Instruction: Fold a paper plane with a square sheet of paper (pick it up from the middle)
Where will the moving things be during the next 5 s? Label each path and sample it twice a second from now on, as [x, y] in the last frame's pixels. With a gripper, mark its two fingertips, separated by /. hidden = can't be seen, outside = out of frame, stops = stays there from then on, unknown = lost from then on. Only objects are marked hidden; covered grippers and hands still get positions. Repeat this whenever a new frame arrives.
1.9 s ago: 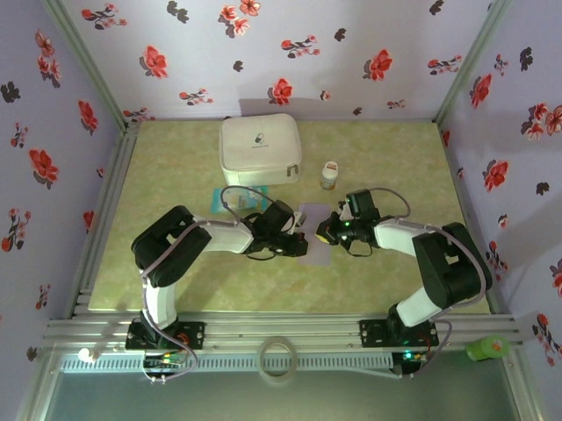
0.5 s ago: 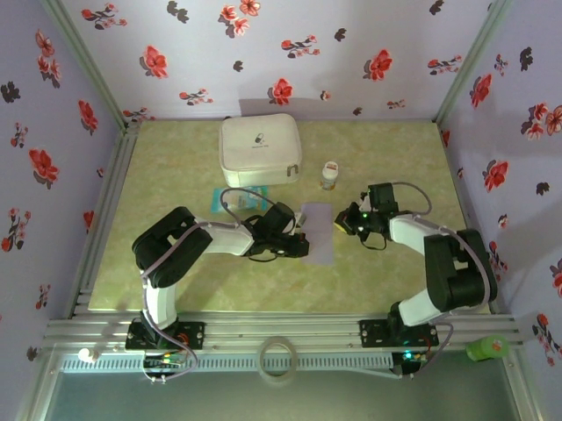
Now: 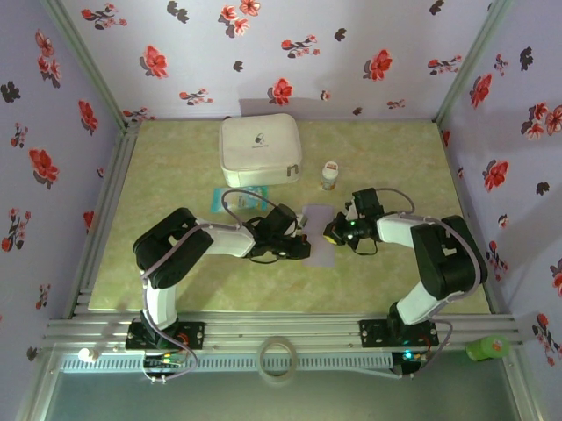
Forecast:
robot's left gripper: [310, 253]/[310, 253] [311, 251]/[311, 251] [323, 243]/[323, 243] [322, 249]/[322, 249] [316, 254]/[316, 254] [307, 260]/[308, 260] [302, 262]/[302, 262] [318, 244]/[318, 244] [312, 253]/[312, 253] stops
robot's right gripper: [324, 235]/[324, 235] [326, 237]/[326, 237] [326, 237]/[326, 237] [326, 237]/[327, 237] [327, 237]/[327, 237] [327, 237]/[327, 237] [327, 237]/[327, 237] [327, 237]/[327, 237] [327, 234]/[327, 234] [320, 246]/[320, 246] [327, 241]/[327, 241]

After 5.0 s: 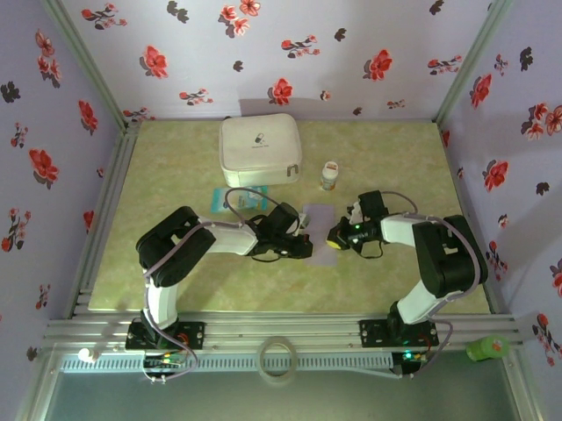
purple paper sheet: [320, 235] [319, 235] [314, 236] [314, 236] [313, 236] [313, 235] [313, 234] [313, 234] [313, 234] [319, 232] [339, 223]
robot's left gripper: [311, 252]/[312, 252] [311, 252]/[311, 252] [308, 248]/[309, 248] [307, 238]/[307, 238] [304, 241]/[304, 241] [304, 241]/[305, 241] [305, 241]/[305, 241] [305, 241]/[305, 241] [305, 241]/[305, 241] [300, 231]/[305, 231] [263, 214]/[272, 215]
robot's right gripper: [328, 241]/[328, 241] [337, 232]/[337, 232] [339, 233]/[342, 236] [329, 253]/[335, 258] [327, 257]/[333, 262] [324, 257]/[331, 263] [320, 249]/[328, 256] [319, 235]/[326, 242] [322, 231]/[326, 235] [326, 229]/[327, 229] [344, 217]/[345, 217]

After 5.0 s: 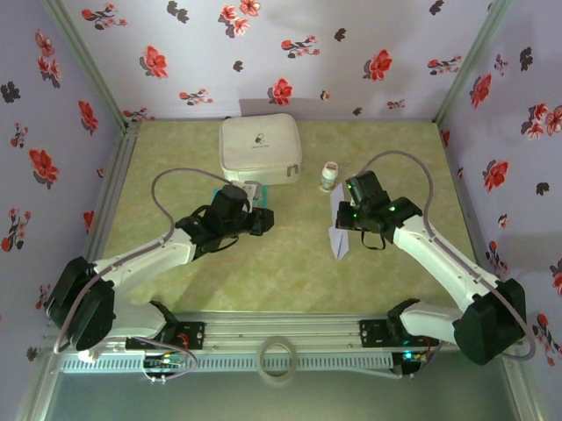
purple paper sheet: [339, 223] [334, 224] [304, 236] [304, 236] [304, 236] [304, 235] [300, 233] stops
robot's left gripper: [264, 214]/[272, 215] [223, 206]/[237, 205] [197, 221]/[208, 216] [226, 223]/[233, 219] [206, 224]/[230, 213] [225, 231]/[236, 222] [245, 227]/[255, 218] [253, 227]/[263, 219] [256, 227]/[266, 219] [260, 230]/[271, 223] [262, 230]/[272, 223]
robot's right gripper: [344, 217]/[344, 217] [334, 221]/[334, 221] [275, 234]/[288, 232] [324, 235]/[330, 238] [316, 235]/[320, 238] [318, 241]/[321, 243] [318, 241]/[320, 243] [314, 238]/[315, 240] [313, 238]/[315, 240] [319, 237]/[322, 240] [310, 240]/[312, 241]

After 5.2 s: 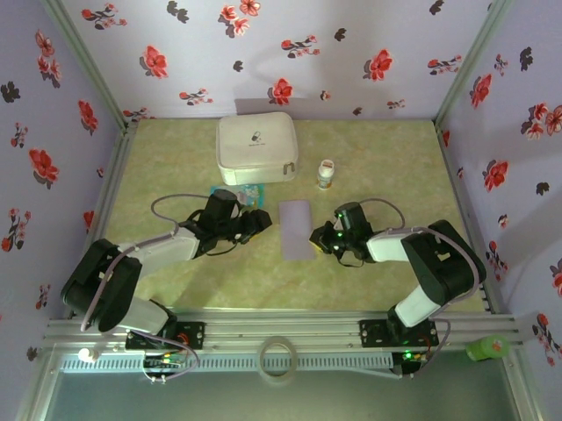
robot's left gripper: [262, 230]/[272, 222] [268, 233]/[278, 225] [276, 234]/[284, 227] [282, 233]/[287, 228] [285, 230]/[285, 230] stops
robot's right gripper: [310, 240]/[311, 241] [310, 239]/[311, 241] [310, 239]/[312, 241] [310, 239]/[312, 241] [309, 238]/[312, 241] [314, 234]/[322, 238] [290, 259]/[302, 249] [285, 258]/[298, 243] [285, 255]/[295, 244] [286, 250]/[292, 245] [290, 247]/[290, 247]

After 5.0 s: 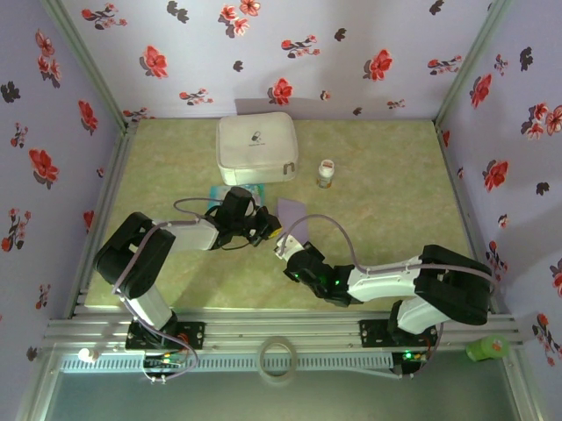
robot's left gripper: [283, 228]/[283, 227] [269, 223]/[276, 216] [274, 199]/[281, 195] [289, 217]/[293, 216] [286, 225]/[290, 224] [286, 225]/[290, 224] [286, 225]/[290, 224] [286, 225]/[290, 224] [286, 225]/[290, 224] [286, 224]/[290, 223] [284, 205]/[288, 205]

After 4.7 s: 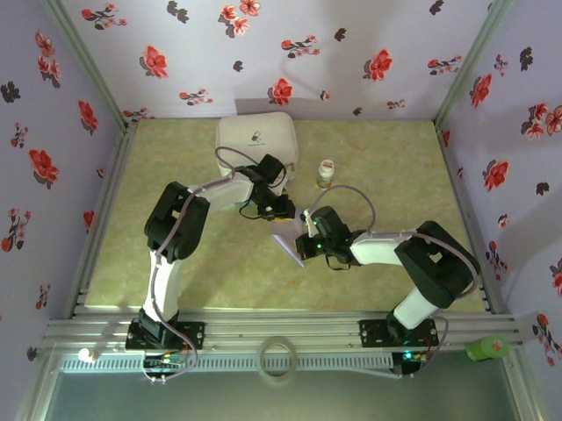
robot's left gripper: [286, 219]/[292, 218] [281, 211]/[281, 211] [291, 231]/[292, 231] [291, 238]/[291, 238] [289, 242]/[289, 242] stops
robot's right gripper: [298, 244]/[298, 244] [298, 244]/[298, 244] [299, 244]/[299, 244] [299, 244]/[299, 244] [299, 244]/[299, 244] [298, 244]/[301, 244] [293, 234]/[301, 234] [293, 253]/[294, 253] [292, 258]/[293, 258] [294, 264]/[296, 264] [289, 257]/[290, 257]

